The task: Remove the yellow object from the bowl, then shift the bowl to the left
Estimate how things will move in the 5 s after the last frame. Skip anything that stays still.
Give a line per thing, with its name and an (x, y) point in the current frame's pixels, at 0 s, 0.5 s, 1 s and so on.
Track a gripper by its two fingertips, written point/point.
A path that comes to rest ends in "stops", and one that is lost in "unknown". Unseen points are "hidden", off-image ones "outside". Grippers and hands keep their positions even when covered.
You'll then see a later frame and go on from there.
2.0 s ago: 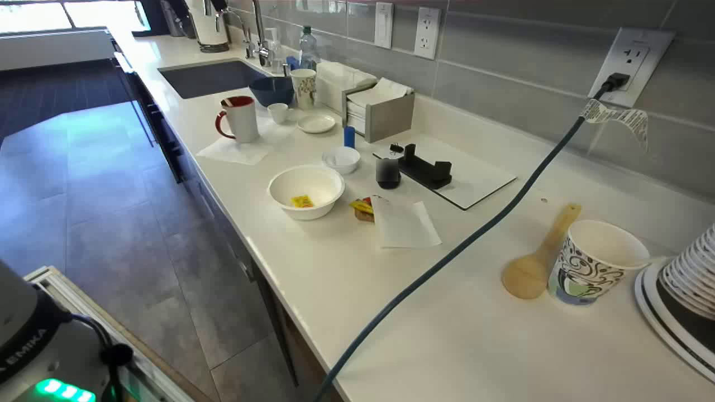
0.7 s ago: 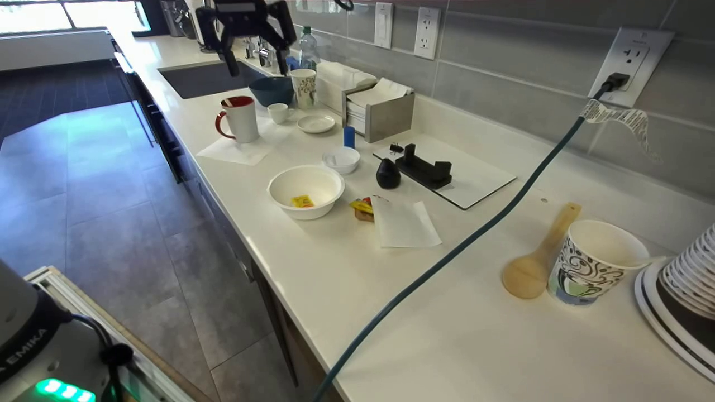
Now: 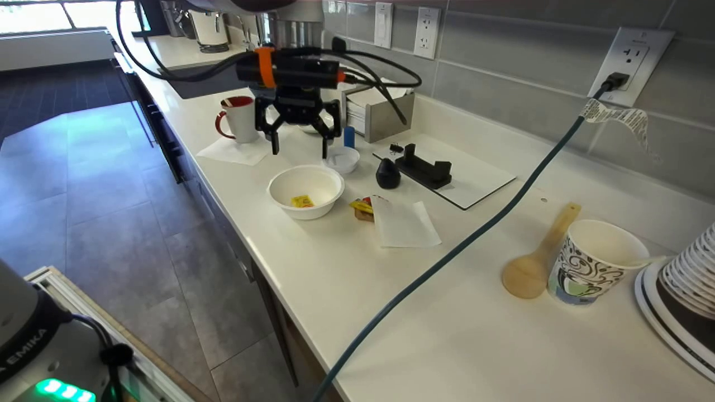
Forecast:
gripper: (324, 156)/(280, 153) (325, 161)/(281, 158) (315, 180)/(271, 176) (317, 188)/(278, 182) (315, 188)/(296, 186) (317, 193)/(299, 192) (319, 195)/(299, 195) (311, 201)/(309, 201) (311, 183)/(311, 183) (305, 177)/(305, 177) (315, 188)/(293, 187)

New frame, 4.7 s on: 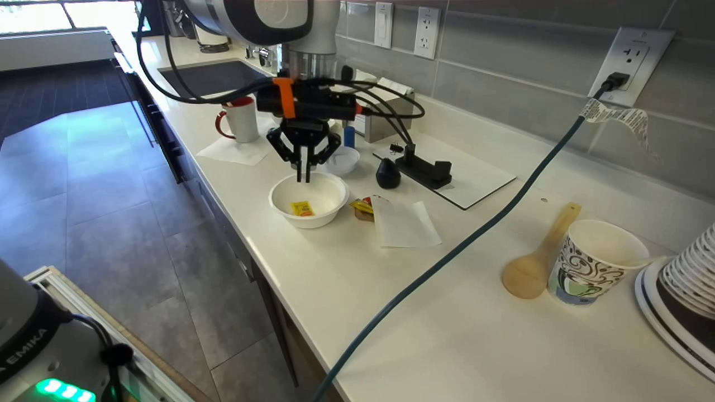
yellow packet: (302, 208) (303, 207) (305, 207) (306, 206) (304, 204) (311, 193) (331, 169) (351, 176) (352, 190) stops
gripper: (308, 180)/(302, 180) (318, 194)/(289, 192) (321, 208)/(290, 206) (318, 209)/(299, 208) (310, 205)/(310, 205) (316, 189)/(315, 189) (335, 164)/(334, 164) (356, 169)/(355, 169) (370, 187)/(362, 185) (369, 176)/(339, 170) (348, 180)/(306, 170)

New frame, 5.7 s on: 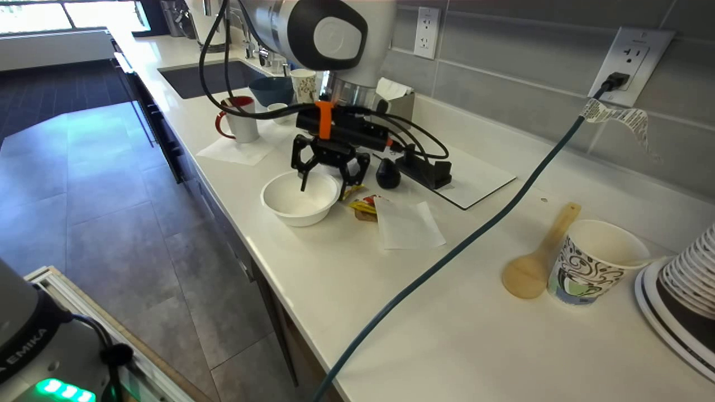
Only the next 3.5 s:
large white bowl: (301, 198) (275, 186) (255, 173) (262, 150) (269, 126) (273, 130) (277, 135) (280, 138)
gripper: (340, 199)/(306, 190) (323, 203)/(311, 200) (286, 181)/(283, 179) (280, 148)/(278, 146) (289, 137)/(287, 135) (294, 148)/(291, 144) (312, 141)/(296, 125) (326, 112)/(290, 86)

